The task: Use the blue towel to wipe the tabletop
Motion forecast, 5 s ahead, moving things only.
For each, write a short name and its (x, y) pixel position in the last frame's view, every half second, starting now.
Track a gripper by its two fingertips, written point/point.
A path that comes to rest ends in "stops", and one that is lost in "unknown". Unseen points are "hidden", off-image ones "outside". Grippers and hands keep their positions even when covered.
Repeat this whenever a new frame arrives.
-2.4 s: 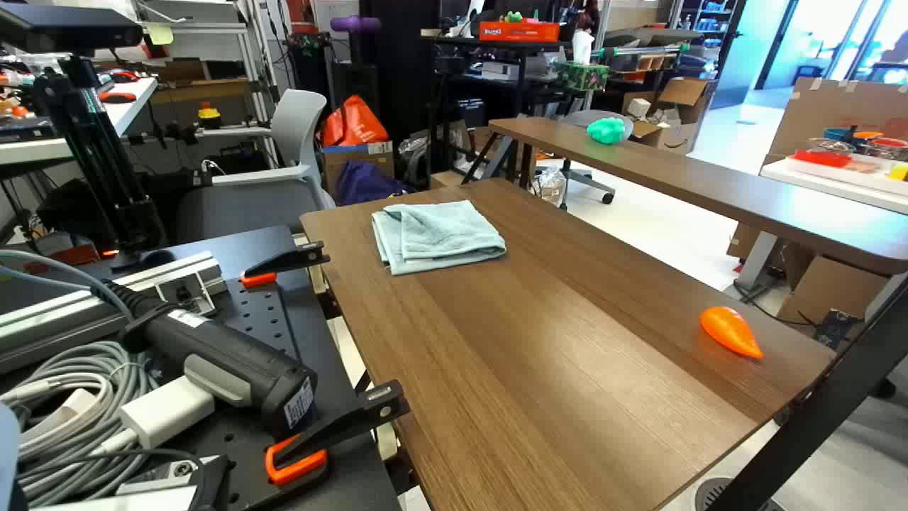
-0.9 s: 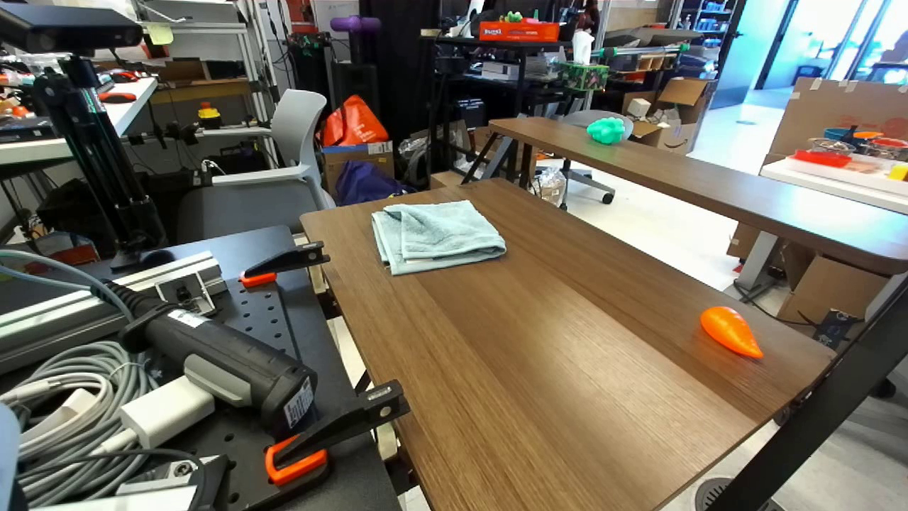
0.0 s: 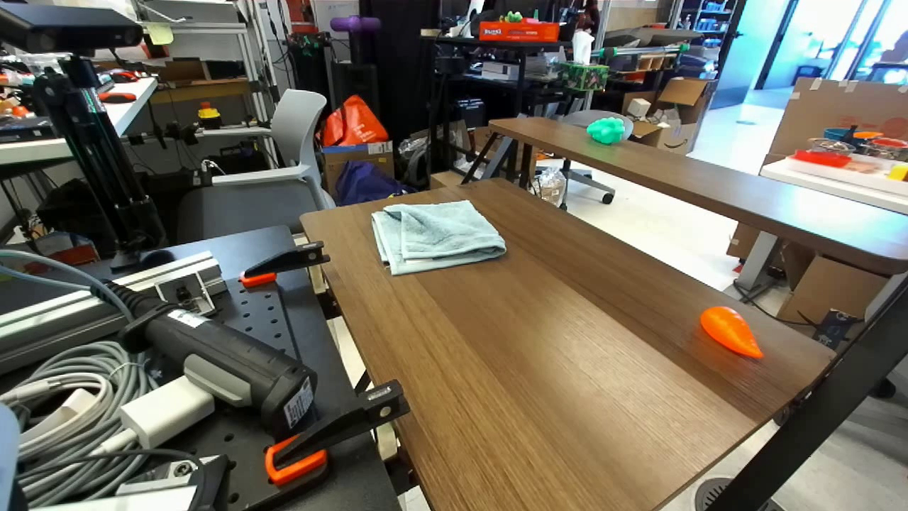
gripper: outside (481, 15)/outside (482, 12)/outside (475, 34)/(454, 11) (376, 223)/(340, 181) (388, 219)/(341, 187) (436, 170)/(389, 147) (457, 168)/(419, 146) (460, 213)/(431, 188) (461, 213)/(432, 187) (430, 228)/(401, 206)

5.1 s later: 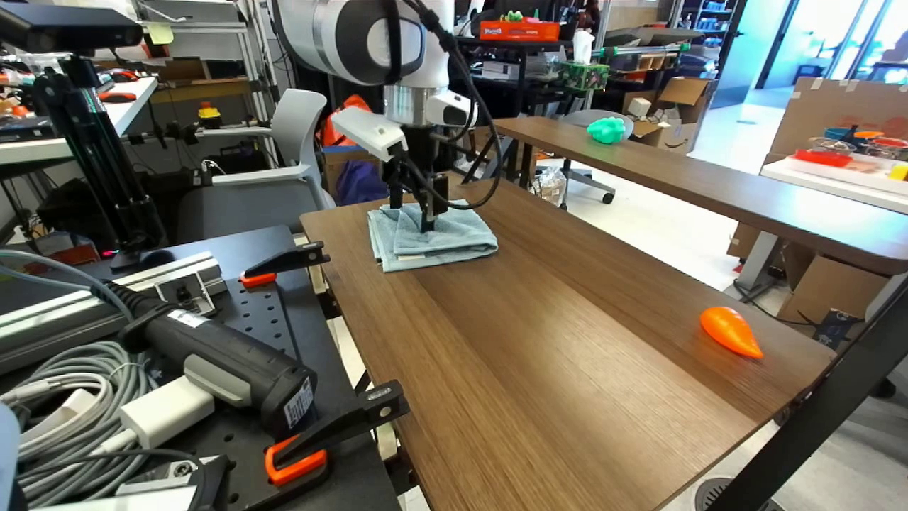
blue towel: (431, 234) (412, 230) (395, 226) (391, 227) (443, 260) (500, 281) (561, 287) (564, 270) (483, 212) (445, 210) (435, 255)
gripper: (426, 230)/(397, 209) (424, 244)/(394, 224) (386, 234)/(355, 214) (375, 233)/(343, 215) (443, 271)/(415, 248) (500, 289)/(483, 260) (559, 299)/(550, 265) (566, 284)/(558, 251) (480, 215)/(469, 186) (446, 220)/(430, 193) (425, 258)/(398, 231)

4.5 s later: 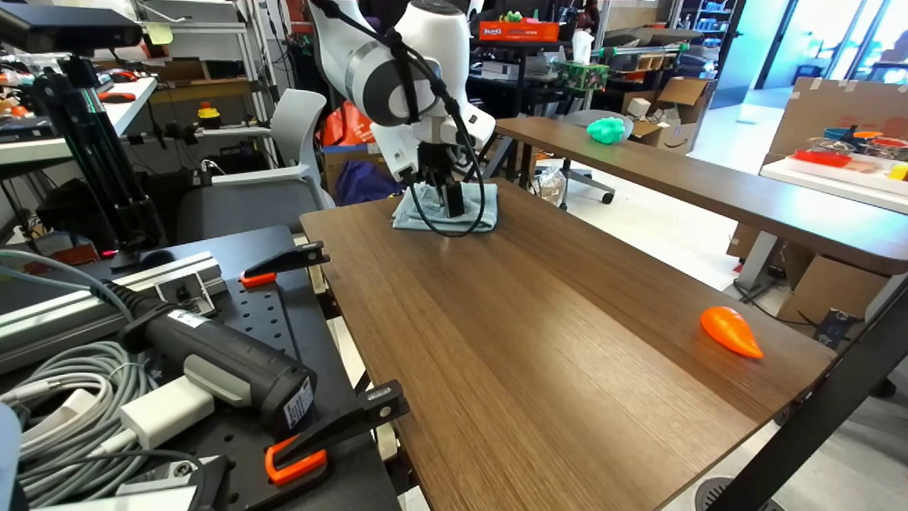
blue towel: (447, 207) (431, 250) (492, 317) (505, 325) (502, 322) (508, 317) (535, 327) (573, 340) (565, 332) (517, 277) (478, 248)
gripper: (448, 218)/(432, 191) (424, 255)/(398, 228) (509, 292)/(462, 274) (526, 288)/(477, 276) (494, 313)/(459, 291) (497, 324)/(469, 297) (528, 331)/(503, 303) (564, 345)/(548, 316) (556, 335)/(535, 310) (510, 281)/(487, 263) (474, 263)/(451, 239)

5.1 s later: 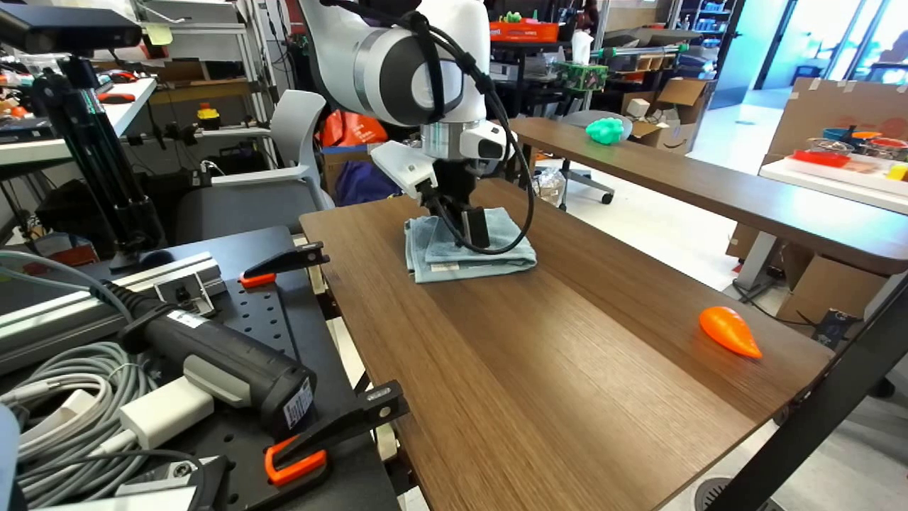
blue towel: (468, 244) (451, 247) (446, 236) (477, 223) (530, 232) (578, 270) (583, 293) (585, 302) (597, 339) (583, 387) (526, 374)
gripper: (464, 262)/(438, 238) (446, 264)/(418, 241) (445, 255)/(416, 234) (471, 234)/(445, 213) (524, 246)/(499, 221) (573, 291)/(543, 257) (570, 318)/(534, 279) (571, 316)/(535, 278) (589, 354)/(543, 313) (578, 408)/(517, 360) (519, 385)/(457, 352)

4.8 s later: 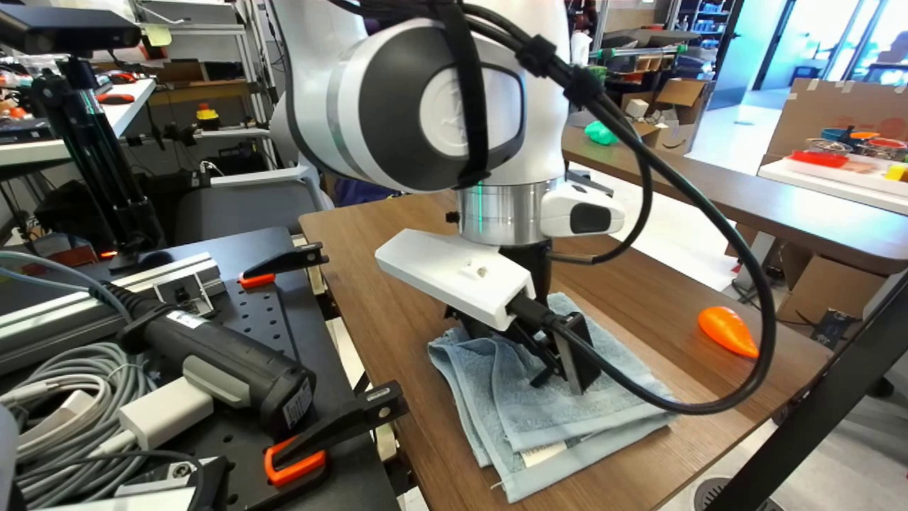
blue towel: (548, 396) (493, 340) (438, 284) (497, 300) (543, 316) (495, 293) (494, 287) (493, 280) (486, 272) (442, 258) (464, 267)
gripper: (545, 403)/(481, 364) (477, 339)/(422, 313) (439, 296)/(396, 264) (497, 316)/(455, 277) (543, 335)/(495, 298) (493, 309)/(444, 286) (469, 295)/(423, 274) (491, 292)/(446, 270) (490, 285)/(446, 264) (430, 261)/(384, 252) (460, 268)/(413, 260)

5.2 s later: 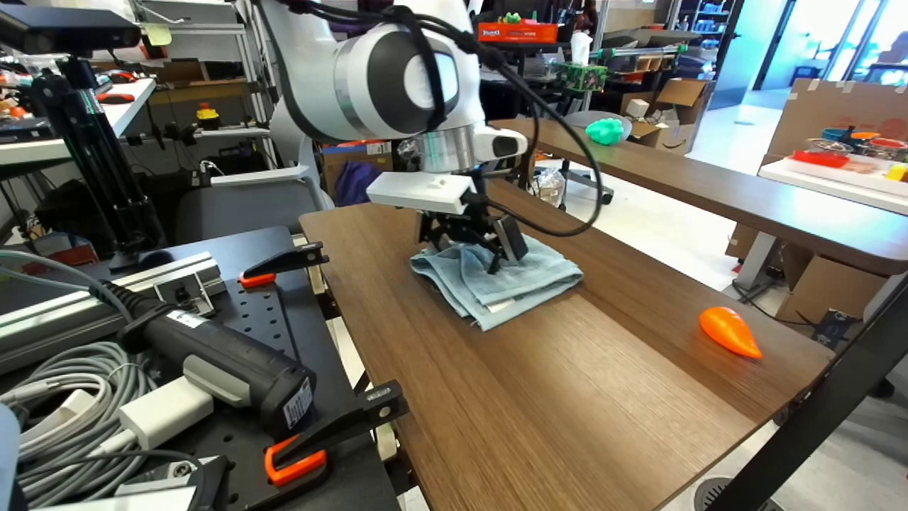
blue towel: (495, 278) (555, 287) (508, 256) (446, 250) (372, 226) (407, 232) (443, 238) (448, 242) (453, 245) (460, 247) (467, 243)
gripper: (499, 282)/(451, 271) (553, 301)/(508, 276) (512, 271)/(474, 247) (453, 261)/(409, 247) (380, 233)/(336, 229) (409, 233)/(367, 228) (449, 233)/(404, 227) (459, 249)/(413, 237) (461, 252)/(415, 238) (471, 248)/(425, 234) (476, 236)/(431, 224)

